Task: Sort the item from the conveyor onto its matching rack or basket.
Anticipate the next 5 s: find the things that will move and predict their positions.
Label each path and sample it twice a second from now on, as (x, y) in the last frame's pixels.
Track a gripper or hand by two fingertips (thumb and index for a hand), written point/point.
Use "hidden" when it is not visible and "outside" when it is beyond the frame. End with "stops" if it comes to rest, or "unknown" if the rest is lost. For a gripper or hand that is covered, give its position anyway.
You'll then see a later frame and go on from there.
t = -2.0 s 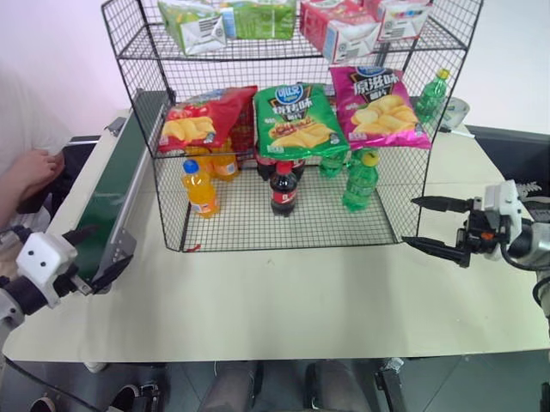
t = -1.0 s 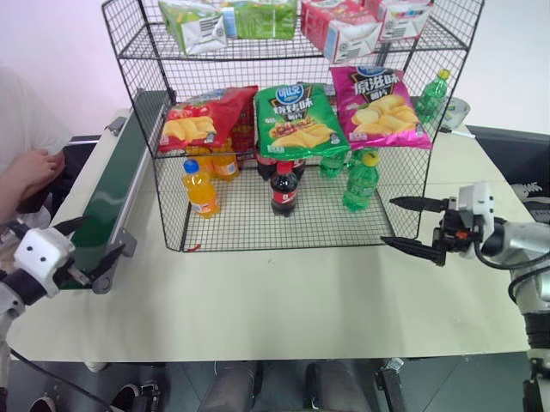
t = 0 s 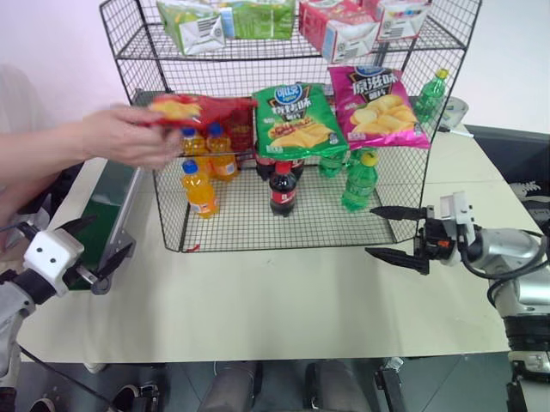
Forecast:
red chip bag: (196, 110) (47, 73) (138, 93) (144, 102) (139, 111) (128, 127) (119, 145) (109, 164) (98, 187) (83, 213) (71, 240)
left gripper: (98, 216)/(133, 242) (98, 219)/(133, 248) (74, 215)/(116, 243) (48, 211)/(95, 240) (45, 223)/(82, 253) (27, 247)/(63, 277) (29, 250)/(63, 280) (36, 248)/(64, 281) (41, 251)/(67, 283) (42, 256)/(69, 288) (41, 254)/(64, 287)
right gripper: (369, 210)/(364, 249) (355, 207)/(350, 246) (316, 211)/(313, 254) (292, 222)/(294, 270) (292, 219)/(292, 267) stops
hand on the right: (165, 114)/(179, 129) outside (128, 99)/(136, 107) (134, 111)/(136, 118) (125, 119)/(129, 118) (99, 137)/(95, 112) (87, 146)/(98, 135) (47, 142)/(55, 135) (46, 149)/(52, 152) stops

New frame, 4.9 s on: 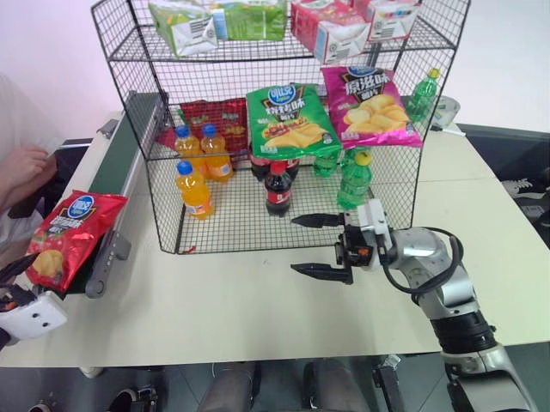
red chip bag: (73, 239) (62, 246) (70, 243) (79, 239) (87, 239) (138, 270) (152, 215) (175, 138) (179, 99) (175, 95) (171, 97)
left gripper: (40, 252)/(66, 290) (49, 262)/(54, 274) (60, 253)/(60, 259) (83, 236)/(82, 243) (123, 224)/(123, 232) (150, 236)/(152, 245) (153, 184)/(157, 193) (165, 83)/(169, 93) (164, 15)/(169, 26) (166, 18)/(169, 30) (170, 37)/(171, 50)
right gripper: (290, 221)/(290, 266) (293, 216)/(292, 261) (295, 216)/(294, 260) (303, 213)/(302, 256) (313, 210)/(312, 252) (315, 210)/(313, 252) (311, 210)/(309, 252) (311, 208)/(308, 248) (317, 182)/(313, 220) (318, 175)/(313, 213) (318, 174)/(310, 211)
hand on the left: (52, 155)/(55, 166) (52, 155)/(55, 166) (54, 155)/(57, 165) (54, 155)/(57, 165) (53, 155)/(56, 166) (60, 153)/(63, 163) (63, 151)/(66, 161) outside outside outside outside
hand on the right: (43, 149)/(49, 155) (44, 149)/(50, 155) (45, 148)/(51, 155) (45, 148)/(51, 155) (43, 148)/(50, 155) (50, 145)/(57, 152) (54, 143)/(61, 150) outside outside outside outside

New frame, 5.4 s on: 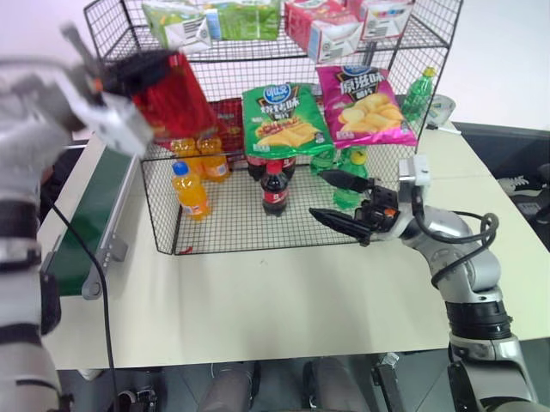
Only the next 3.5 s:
red chip bag: (168, 99) (174, 124) (175, 123) (175, 115) (178, 117) (183, 120) stops
left gripper: (174, 51)/(173, 65) (195, 133)/(193, 142) (200, 138)/(198, 147) (201, 131)/(199, 139) (209, 138)/(207, 146) (203, 123)/(215, 160) (175, 133)/(198, 179) (143, 187)/(175, 222)
right gripper: (317, 173)/(308, 210) (320, 180)/(312, 218) (321, 183)/(314, 222) (324, 173)/(315, 211) (323, 167)/(314, 205) (321, 168)/(311, 207) (322, 172)/(314, 210) (330, 190)/(323, 232)

